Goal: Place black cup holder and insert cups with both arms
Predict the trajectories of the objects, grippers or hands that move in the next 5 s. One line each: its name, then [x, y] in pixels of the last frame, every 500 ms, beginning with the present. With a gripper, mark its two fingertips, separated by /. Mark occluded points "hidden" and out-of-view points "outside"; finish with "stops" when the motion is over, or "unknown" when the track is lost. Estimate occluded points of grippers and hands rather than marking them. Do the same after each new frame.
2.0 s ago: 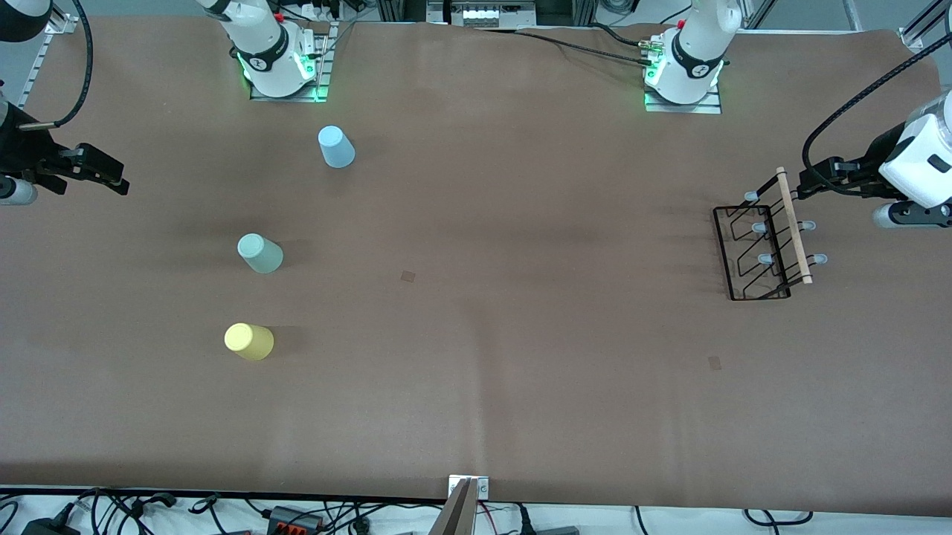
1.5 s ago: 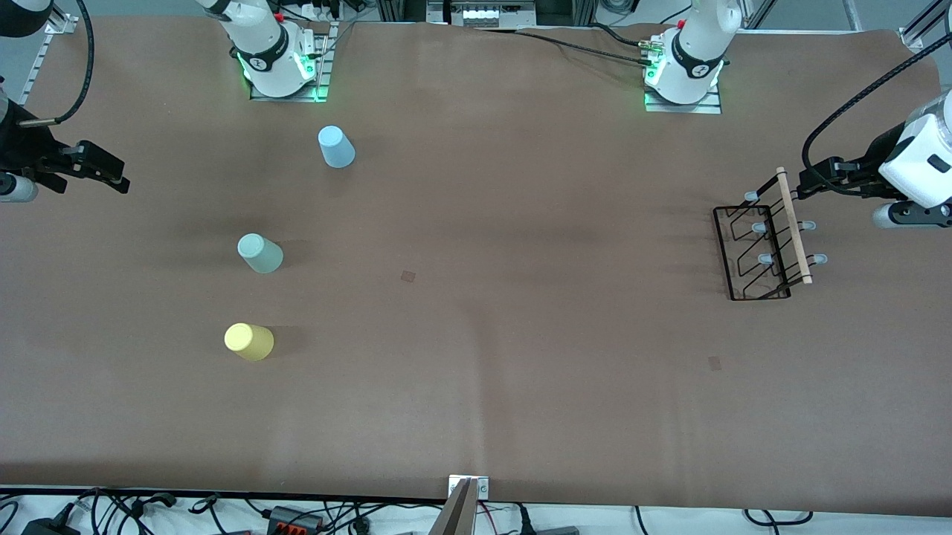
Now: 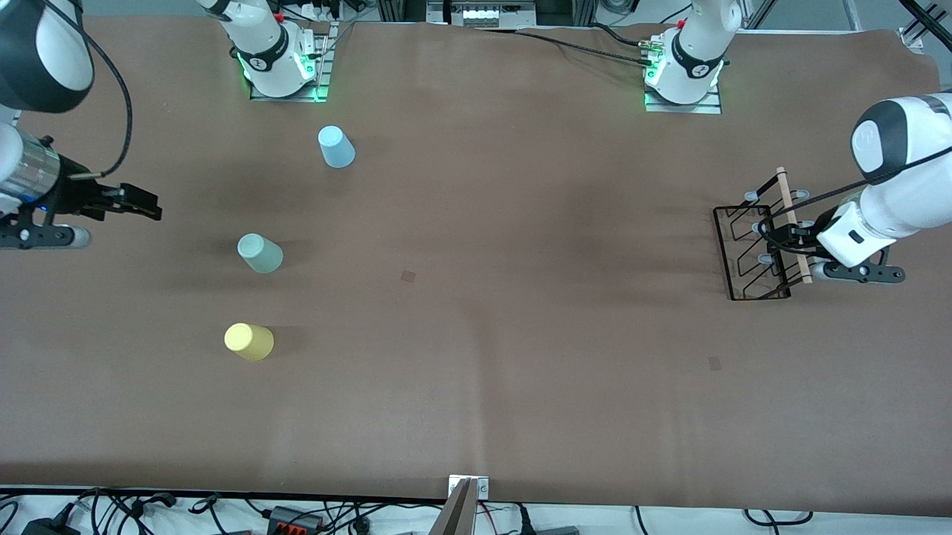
robot's left gripper: [771, 249]/[817, 253] [775, 242]/[820, 247] [778, 233]/[813, 236] [782, 228]/[801, 230] [785, 223]/[804, 225] [793, 220]/[801, 221] [798, 216]/[798, 217] [791, 215]/[801, 216] [788, 219]/[797, 220] [786, 219]/[793, 220] [779, 214]/[786, 215]
robot's right gripper: [104, 215]/[156, 215] [131, 227]/[181, 226] [155, 228]/[204, 224] [170, 236]/[217, 232] [193, 248]/[236, 245] [214, 252]/[257, 250] [227, 253]/[266, 252] stops

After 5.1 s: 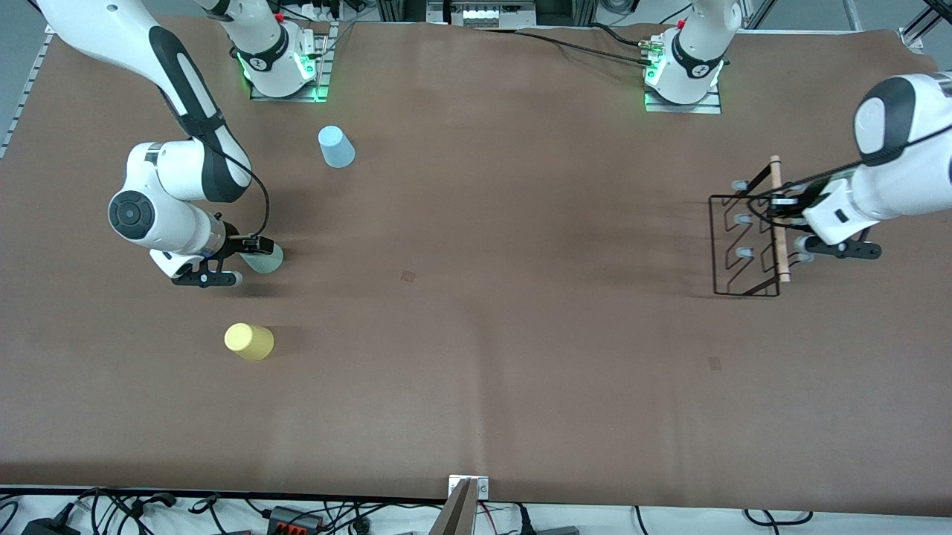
black wire cup holder with wooden handle: [754, 236] [670, 235] [579, 234] [521, 236] [505, 229] [504, 232] stops
pale green cup: [260, 253] [253, 258] [246, 264] [243, 272] [257, 270] [262, 270] [266, 269] [279, 265] [304, 255] [330, 244] [391, 210]
robot's left gripper: [769, 213]/[776, 214] [677, 210]/[686, 210] [581, 209]/[589, 209] [524, 218]/[532, 218] [498, 207]/[506, 208] [495, 211]/[502, 211] [494, 212]/[502, 212] [495, 217]/[507, 217] [531, 215]/[563, 213] [622, 240]/[662, 234] [696, 256]/[746, 249]
robot's right gripper: [232, 250]/[267, 251] [238, 253]/[264, 254] [217, 260]/[246, 260] [221, 269]/[251, 268] [235, 267]/[265, 264] [244, 266]/[275, 262] [246, 266]/[277, 261] [246, 265]/[277, 261] [251, 265]/[282, 260] [302, 246]/[333, 237] [363, 214]/[394, 204]

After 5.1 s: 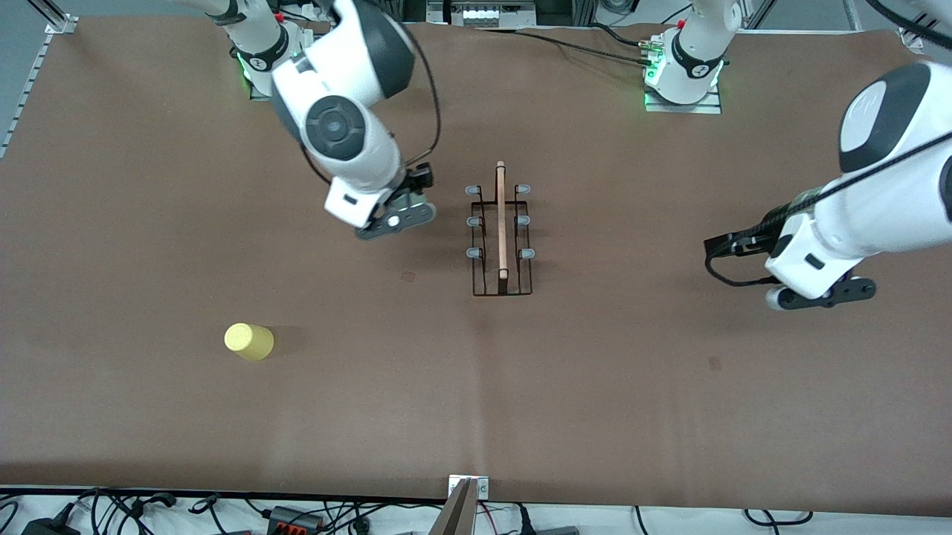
pale green cup: [411, 199] hidden hidden hidden hidden hidden hidden hidden hidden [479, 201] [479, 201]
robot's left gripper: [709, 252]/[761, 244] [783, 227]/[842, 220] [775, 223]/[832, 216] [779, 211]/[835, 204] stops
robot's right gripper: [385, 201]/[415, 192] [428, 185]/[457, 175] [444, 191]/[473, 182] [451, 187]/[480, 178] [451, 187]/[480, 179] [455, 192]/[483, 184] [459, 197]/[486, 189] [458, 202]/[492, 194] [447, 201]/[491, 192] [375, 232]/[424, 233] [272, 303]/[318, 312]

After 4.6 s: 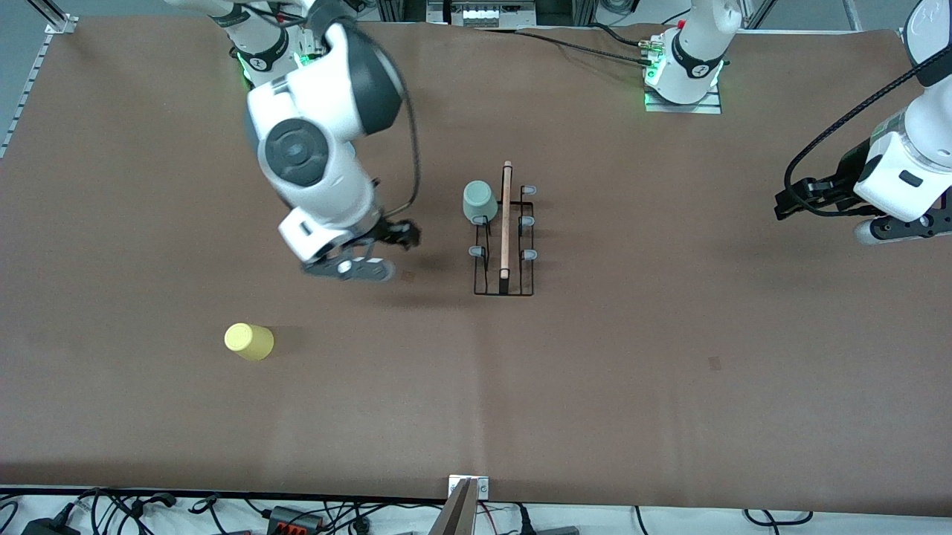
yellow cup: [248, 342] [248, 342] [248, 342] [248, 342] [248, 342] [248, 342] [249, 342] [251, 342] [265, 332] [316, 315] [364, 296]
robot's right gripper: [351, 244]/[400, 248] [261, 316]/[306, 327] [227, 335]/[271, 343] [210, 346]/[253, 351] [212, 346]/[253, 350] [219, 344]/[259, 346] [222, 344]/[262, 345] [231, 342]/[259, 343] [242, 336]/[271, 334] [293, 321]/[323, 314] [369, 290]/[401, 284]

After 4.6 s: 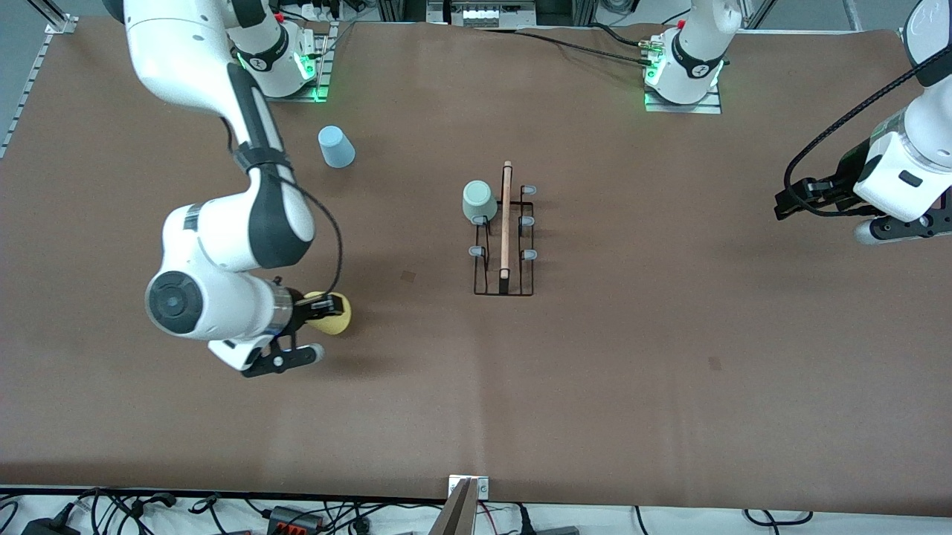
yellow cup: [326, 312] [374, 293] [422, 273] [469, 254] [474, 253] stops
robot's right gripper: [305, 318]/[336, 311] [382, 283]/[414, 276] [402, 274]/[434, 267] [453, 264]/[485, 258] [456, 257]/[488, 251] [459, 256]/[490, 251] [459, 261]/[489, 256] [456, 263]/[492, 256] [445, 260]/[489, 256] [383, 267]/[433, 269] [299, 289]/[352, 291]

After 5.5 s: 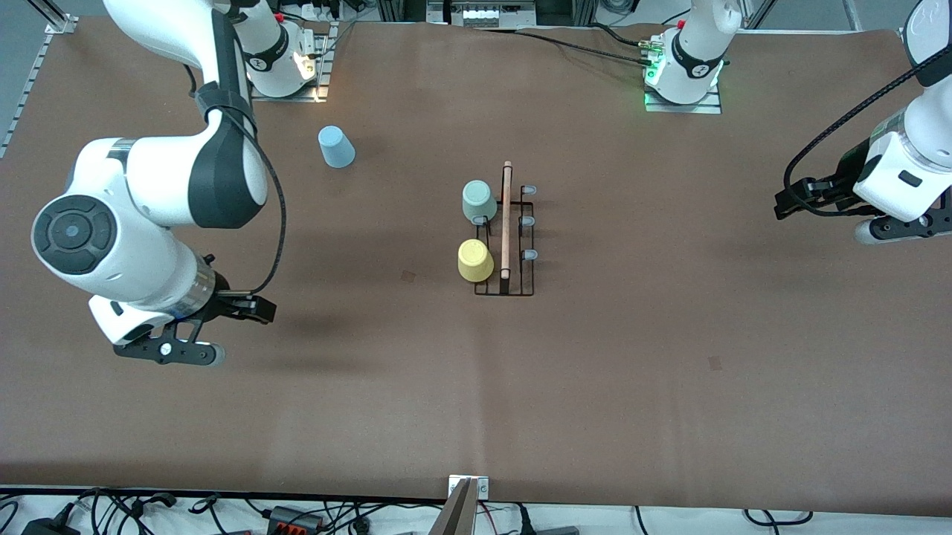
robot's right gripper: [210, 311]/[264, 318] [200, 313]/[253, 320] [155, 306]/[206, 316] [100, 276]/[152, 284] [69, 255]/[126, 263] [38, 254]/[99, 260] [20, 247]/[81, 256] [25, 234]/[84, 242] [59, 243]/[118, 246] [71, 232]/[128, 234] [65, 225]/[123, 227]

